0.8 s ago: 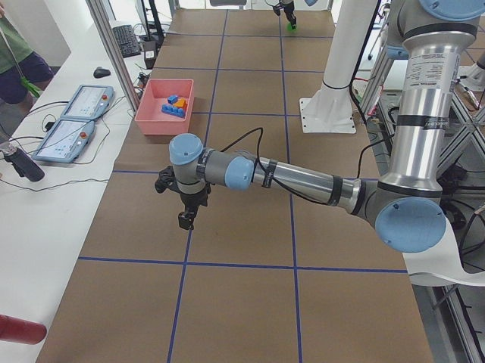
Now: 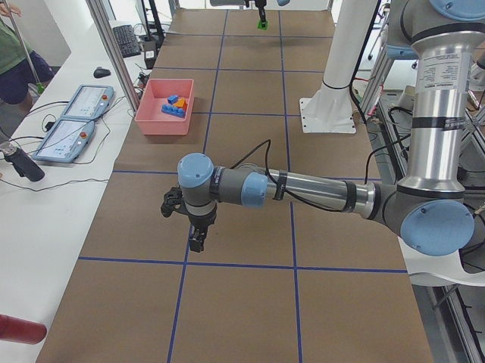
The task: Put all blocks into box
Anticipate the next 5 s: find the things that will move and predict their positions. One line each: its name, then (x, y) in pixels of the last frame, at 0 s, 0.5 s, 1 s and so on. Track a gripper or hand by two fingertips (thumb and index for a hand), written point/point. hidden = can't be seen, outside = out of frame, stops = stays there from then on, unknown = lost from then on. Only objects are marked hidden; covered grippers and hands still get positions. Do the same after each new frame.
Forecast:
green block: (262, 26) (233, 24) (204, 23) (190, 42) (175, 60) (169, 79) (172, 98) (175, 117) stops
hand of person in green on the left: (8, 11)/(10, 15) (8, 11)/(10, 16) (8, 11)/(11, 16) (9, 10)/(11, 16) (9, 10)/(11, 15) (9, 20)/(11, 25) (9, 40)/(9, 45) (9, 60)/(8, 66) (8, 70)/(6, 76) (8, 75)/(7, 81) (9, 79)/(7, 85)
hand of person in green on the right: (14, 11)/(20, 16) (15, 12)/(21, 17) (15, 12)/(21, 17) (15, 13)/(21, 19) (15, 13)/(20, 20) (18, 13)/(22, 20) (24, 13)/(26, 20) (29, 13)/(30, 20) (38, 20)/(39, 27) (41, 31)/(41, 38) (41, 38)/(41, 45)
robot's left gripper: (202, 252)/(212, 227) (219, 274)/(227, 247) (223, 274)/(230, 246) (220, 265)/(227, 237) stops
robot's right gripper: (259, 27)/(258, 25) (233, 23)/(233, 20) (209, 24)/(209, 22) (190, 36)/(191, 34) (174, 58)/(176, 55) (168, 80)/(171, 77) (171, 91)/(175, 88) (168, 93)/(177, 85) (168, 82)/(177, 73) (181, 57)/(186, 47) (205, 30)/(205, 22)

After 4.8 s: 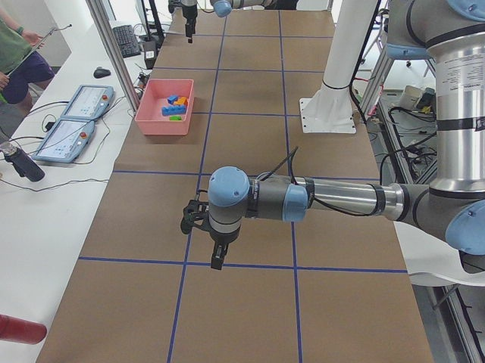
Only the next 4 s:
hand of person in green on the right: (42, 38)/(42, 45) (41, 39)/(41, 45) (41, 40)/(41, 46) (40, 41)/(40, 47) (43, 45)/(44, 51) (45, 48)/(48, 55) outside outside (11, 60)/(17, 64)
hand of person in black: outside outside outside outside outside outside (74, 32)/(76, 39) (83, 47)/(84, 53) (92, 64)/(94, 70)
robot's right gripper: (193, 42)/(196, 33) (221, 18)/(219, 11) (243, 6)/outside (254, 6)/outside stops

